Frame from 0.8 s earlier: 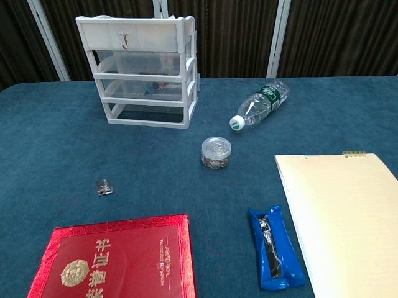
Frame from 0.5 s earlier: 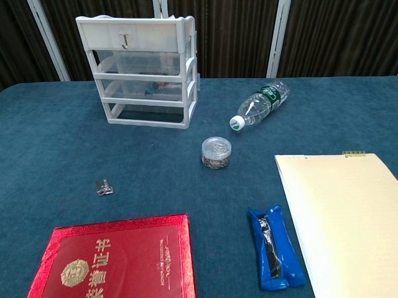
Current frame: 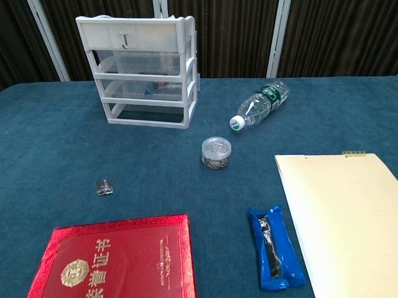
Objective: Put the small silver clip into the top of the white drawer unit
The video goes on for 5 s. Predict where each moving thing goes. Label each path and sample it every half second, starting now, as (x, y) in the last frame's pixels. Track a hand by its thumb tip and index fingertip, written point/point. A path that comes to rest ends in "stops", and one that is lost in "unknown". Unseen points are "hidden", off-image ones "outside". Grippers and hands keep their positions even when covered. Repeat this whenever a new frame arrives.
small silver keys on a ring: (104, 189) (104, 189) (104, 189) (104, 189) (104, 189) (104, 189) (104, 187) (105, 158) (104, 104) (110, 81) (121, 72)
left robot hand: outside (68, 176)/(70, 166) (92, 181)/(91, 173) (102, 184)/(100, 179) (103, 188)/(102, 182) (104, 191)/(103, 185) (106, 186)/(104, 182) (103, 151)/(101, 147) (101, 93)/(100, 89) (109, 70)/(108, 65) (120, 61)/(120, 57)

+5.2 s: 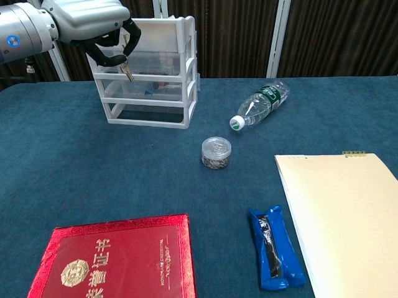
small silver keys on a ring: (126, 69) (118, 62) (123, 59) (123, 54) (123, 54) (124, 51) (121, 53) (122, 52) (123, 53) (129, 59) (128, 59)
left robot hand: (125, 58)/(126, 54) (116, 51)/(118, 47) (120, 47)/(121, 43) (121, 43)/(123, 39) (123, 43)/(123, 39) (122, 41)/(122, 35) (120, 43)/(120, 33) (122, 41)/(117, 31) (124, 42)/(119, 31) (125, 43)/(125, 23) (114, 47)/(118, 17)

